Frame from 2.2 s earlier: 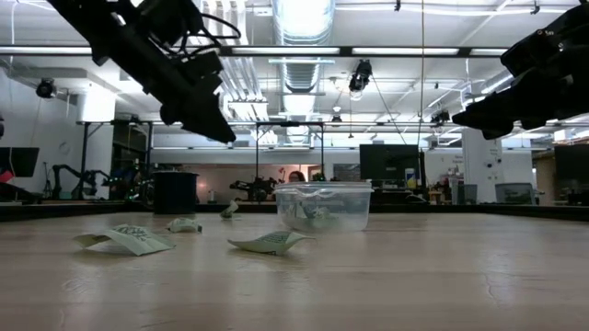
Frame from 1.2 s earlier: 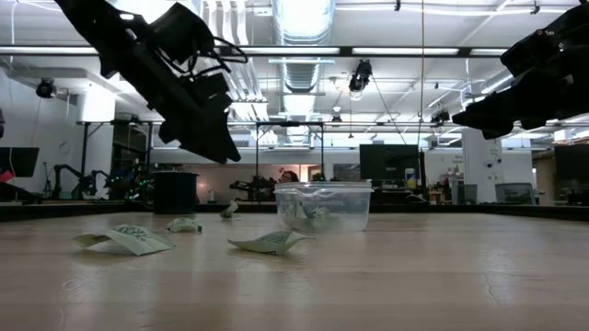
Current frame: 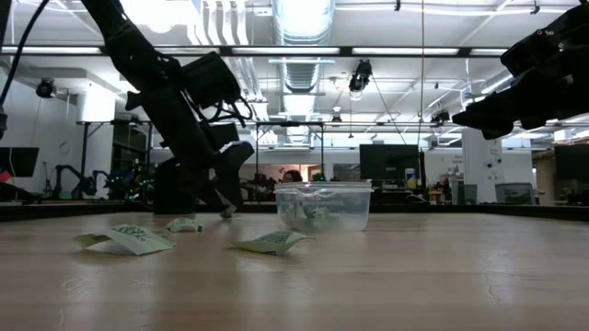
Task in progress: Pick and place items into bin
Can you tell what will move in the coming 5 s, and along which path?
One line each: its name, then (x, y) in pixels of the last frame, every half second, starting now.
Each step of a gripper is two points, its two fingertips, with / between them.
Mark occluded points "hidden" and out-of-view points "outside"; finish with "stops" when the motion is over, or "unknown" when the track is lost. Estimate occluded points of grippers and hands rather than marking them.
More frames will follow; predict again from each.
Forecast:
small crumpled paper scrap: (229, 210) (229, 211) (229, 211) (230, 212) (234, 209) (255, 185) (289, 142) (294, 131) (297, 131) (299, 133) (304, 145)
robot's left gripper: (225, 203)/(242, 202) (223, 211)/(240, 211) (230, 214)/(247, 214) (231, 218)/(239, 218) (242, 216)/(242, 216) (266, 184)/(266, 184) (304, 121)/(304, 121) (306, 117)/(306, 117) (309, 117)/(309, 117) (310, 120)/(310, 120) (315, 134)/(315, 134)

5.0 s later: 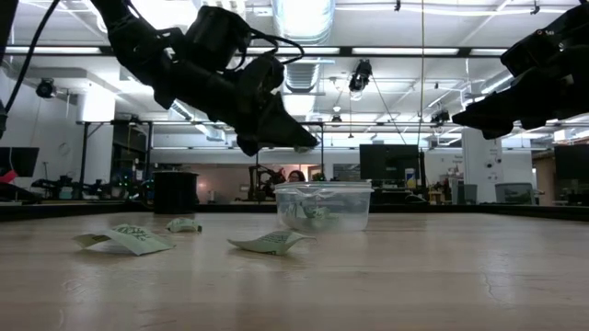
small crumpled paper scrap: (304, 145) (302, 161) (303, 193) (304, 211) stops
robot's left gripper: (315, 134)/(315, 134) (315, 133)/(316, 131) (315, 133)/(316, 129) (316, 131)/(317, 120) (316, 132)/(317, 116) (332, 86)/(319, 66) (325, 86)/(301, 70) (316, 72)/(285, 58) (314, 114)/(276, 113) (316, 186)/(277, 196) (322, 226)/(282, 241)

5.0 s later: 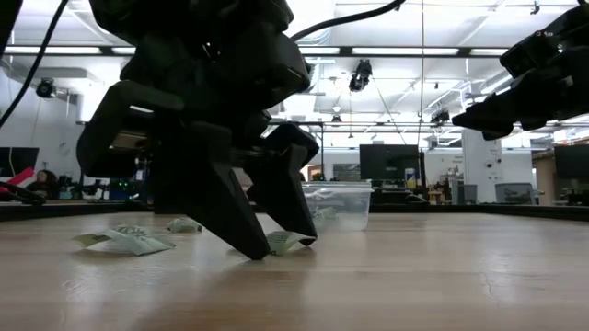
curled printed paper slip: (271, 243) (270, 242) (273, 240) (302, 225) (331, 184) (318, 152) (316, 133) (323, 130) (317, 122) (312, 121) (311, 128)
robot's left gripper: (322, 226)/(282, 241) (313, 230)/(285, 239) (294, 235)/(293, 236) (332, 208)/(332, 208) (344, 169)/(344, 169) (328, 140)/(328, 140) (320, 120)/(320, 120) (327, 119)/(327, 119) (337, 111)/(337, 111) (319, 109)/(319, 109) (315, 116)/(315, 116)

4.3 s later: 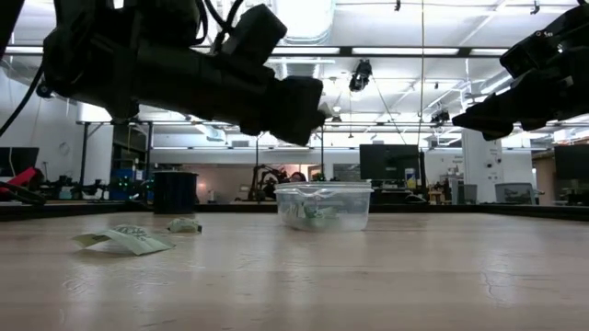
curled printed paper slip: (313, 118) (311, 125) (310, 132) (310, 133) (312, 133) (315, 197) (321, 205) (327, 213) stops
robot's left gripper: (320, 109)/(320, 109) (314, 119)/(314, 119) (318, 117)/(318, 117) (317, 122)/(317, 122) (321, 120)/(321, 120) (318, 121)/(328, 118) (313, 122)/(334, 117) (312, 123)/(335, 119) (307, 117)/(325, 111) (251, 168)/(257, 165) (214, 196)/(219, 194)

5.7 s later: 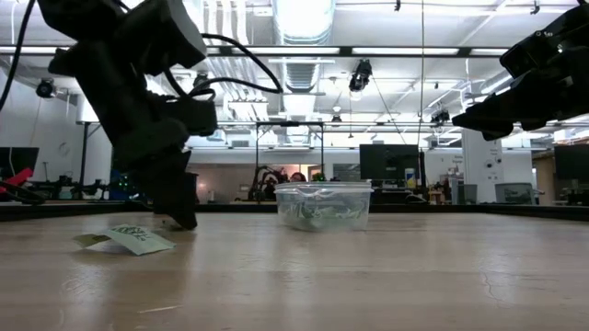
crumpled printed paper wad: (179, 223) (179, 223) (179, 222) (219, 195) (257, 159) (274, 100) (285, 99) (299, 109) (313, 118) (321, 124) (321, 125)
robot's left gripper: (193, 220)/(198, 221) (191, 222)/(196, 224) (193, 224)/(193, 224) (237, 193)/(237, 193) (271, 156)/(271, 156) (278, 81)/(278, 81) (293, 84)/(293, 84) (315, 80)/(315, 80) (330, 110)/(330, 110) stops

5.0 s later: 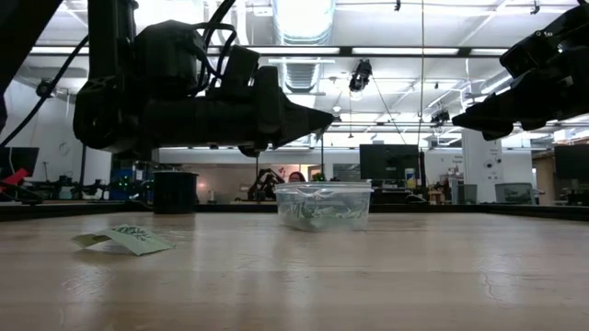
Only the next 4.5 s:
crumpled printed paper wad: (321, 125) (320, 128) (322, 207) (322, 212) stops
robot's left gripper: (329, 111)/(330, 110) (329, 113)/(330, 112) (325, 115)/(335, 107) (324, 116)/(336, 106) (333, 123)/(342, 117) (302, 103)/(284, 95) (267, 124)/(243, 111) (248, 120)/(216, 102) (219, 139)/(183, 124) (181, 188)/(148, 178)

